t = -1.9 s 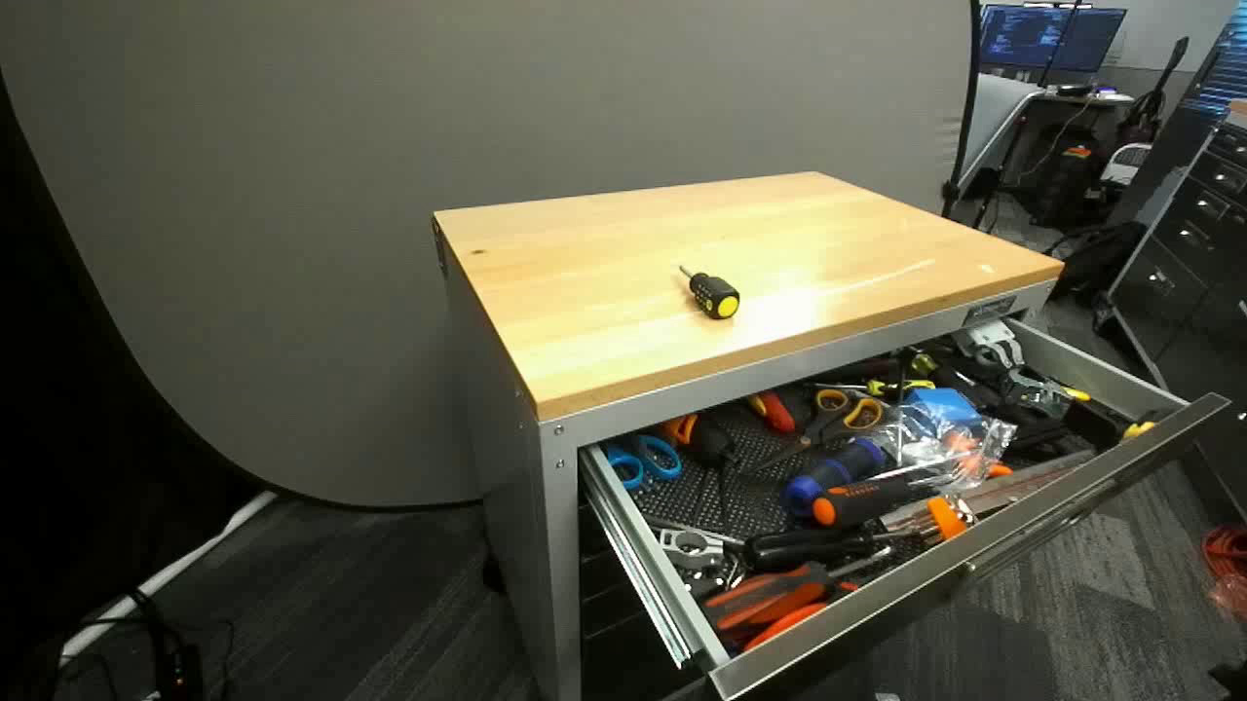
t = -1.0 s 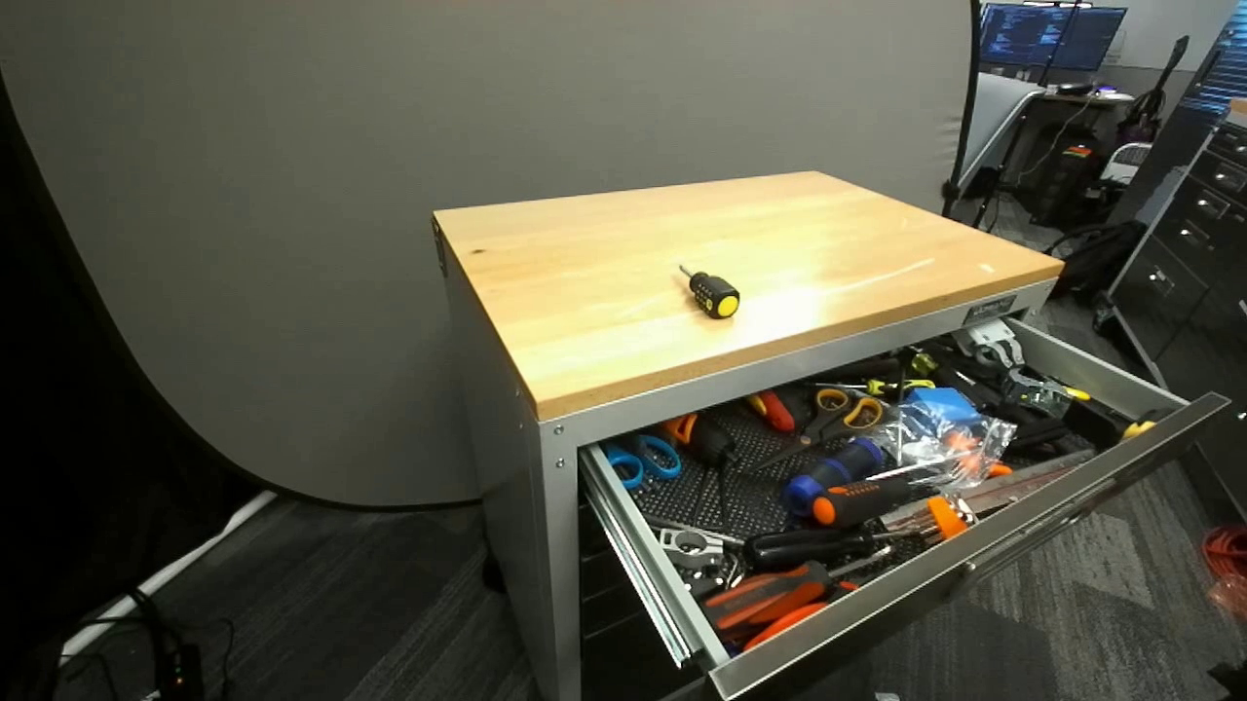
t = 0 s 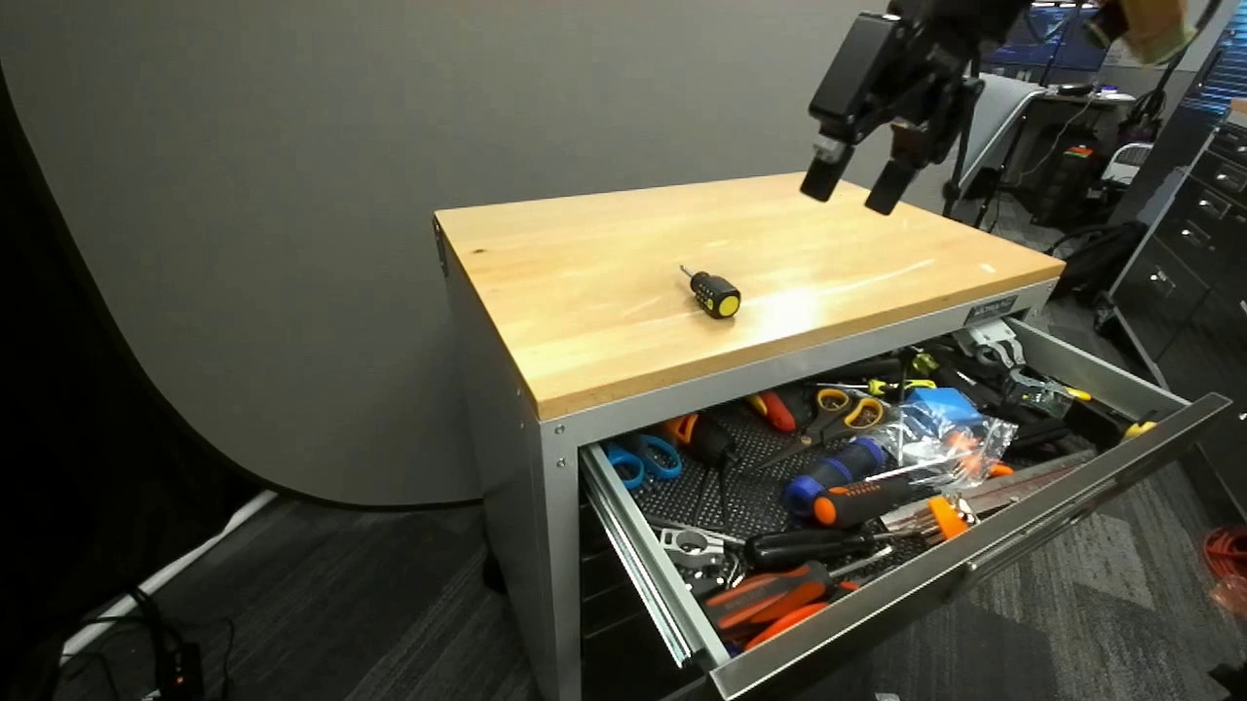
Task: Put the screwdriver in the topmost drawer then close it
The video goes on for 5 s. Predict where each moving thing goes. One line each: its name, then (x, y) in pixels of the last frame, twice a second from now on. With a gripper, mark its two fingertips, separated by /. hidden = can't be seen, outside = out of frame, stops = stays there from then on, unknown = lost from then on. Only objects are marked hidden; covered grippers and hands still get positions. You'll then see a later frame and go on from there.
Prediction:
stubby black and yellow screwdriver: (711, 294) (711, 294) (711, 294) (712, 294) (730, 294) (798, 308) (888, 342) (925, 376) (934, 416) (937, 434) (937, 434)
gripper: (877, 211)/(818, 200) (776, 240)/(718, 241) (734, 273)/(675, 283) (723, 287)/(683, 299) (726, 289)/(704, 295) (804, 308)/(781, 316) (895, 338)/(872, 346) (930, 380)/(906, 388) (931, 376)/(889, 390) (982, 363)/(917, 380) (1074, 383)/(1000, 395)

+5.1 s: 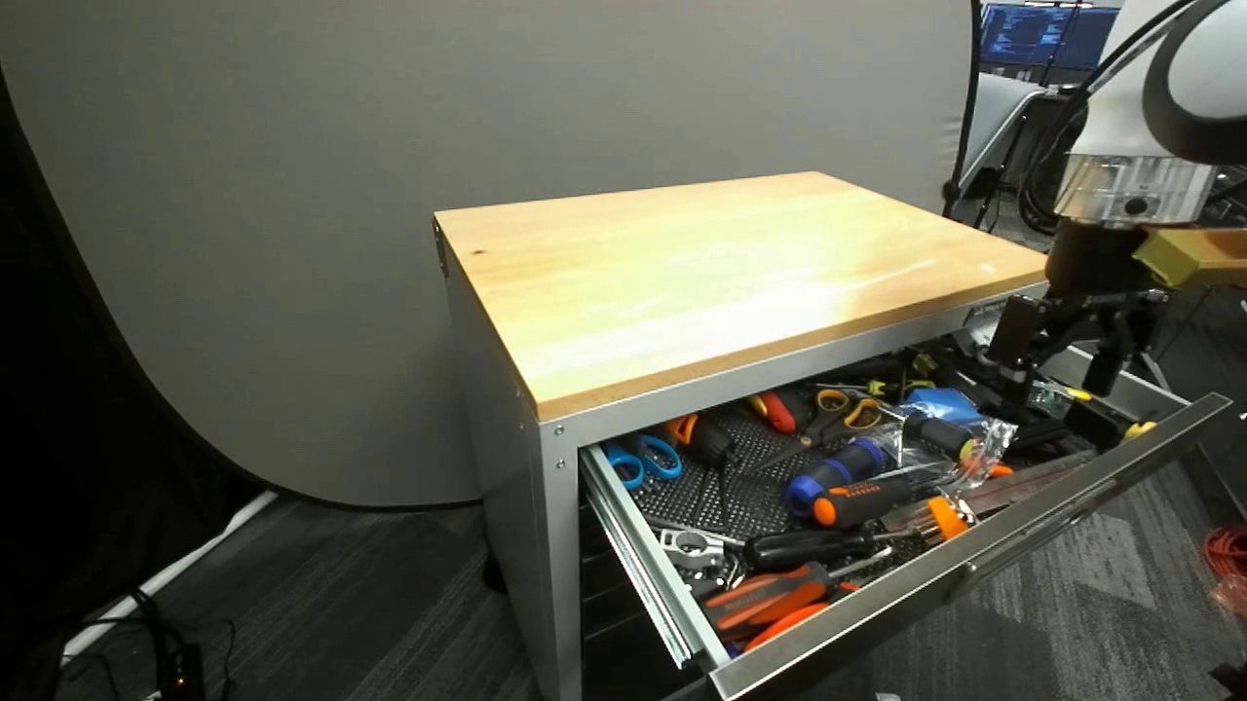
stubby black and yellow screwdriver: (937, 434) (941, 438) (941, 438) (941, 438) (941, 438) (941, 438) (940, 437) (932, 431) (892, 404) (850, 376) (851, 376)
metal tool drawer with black front: (888, 483) (892, 487) (892, 487) (892, 487) (892, 487) (892, 487) (891, 486) (883, 479) (851, 457) (817, 434) (818, 434)
gripper: (1091, 394)/(1015, 405) (1119, 432)/(1036, 436) (1131, 401)/(1044, 399) (1197, 404)/(1101, 402) (1242, 436)/(1138, 433) (1236, 477)/(1140, 474) (1161, 487)/(1128, 483) (1128, 489)/(1118, 488) (1058, 456)/(1051, 454) (1008, 434)/(1002, 433) (1053, 416)/(1021, 417)

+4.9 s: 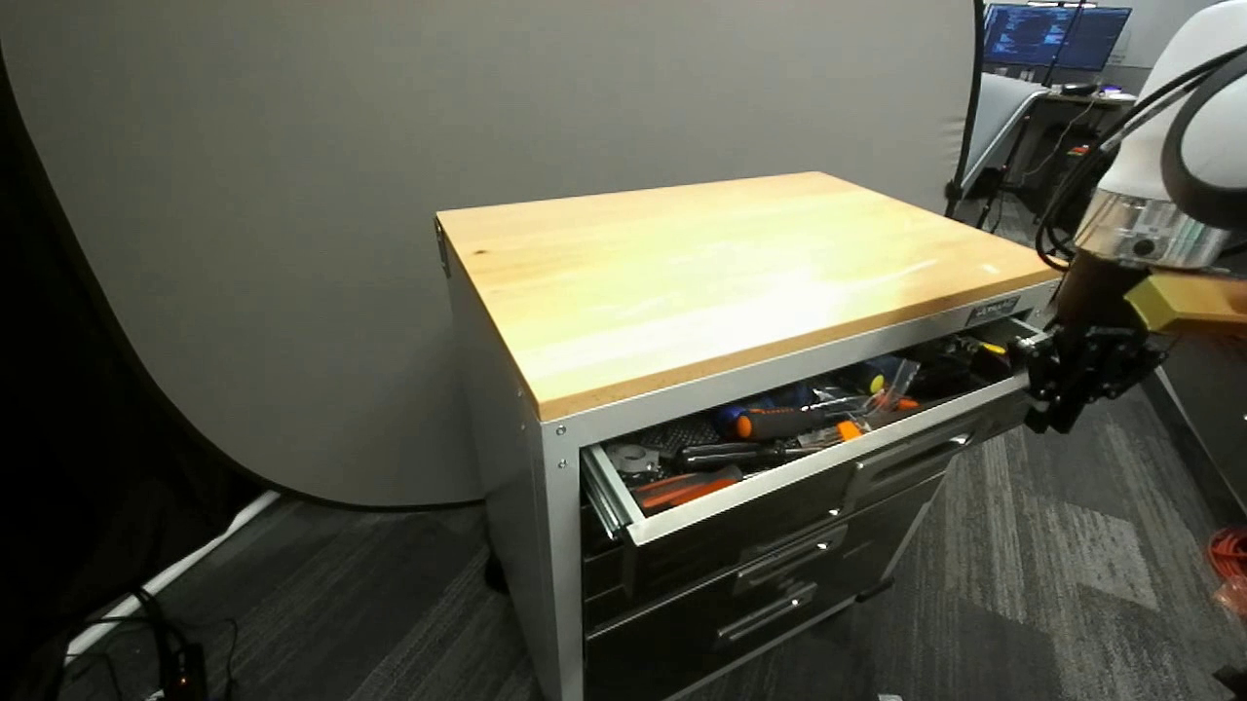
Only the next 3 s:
metal tool drawer with black front: (818, 434) (817, 433) (805, 423) (790, 403) stops
gripper: (1052, 430)/(1032, 430) (1008, 418)/(1005, 418) (969, 423)/(965, 422) (908, 394)/(904, 393) (912, 376)/(907, 375) (942, 281)/(904, 291) (950, 167)/(907, 174)

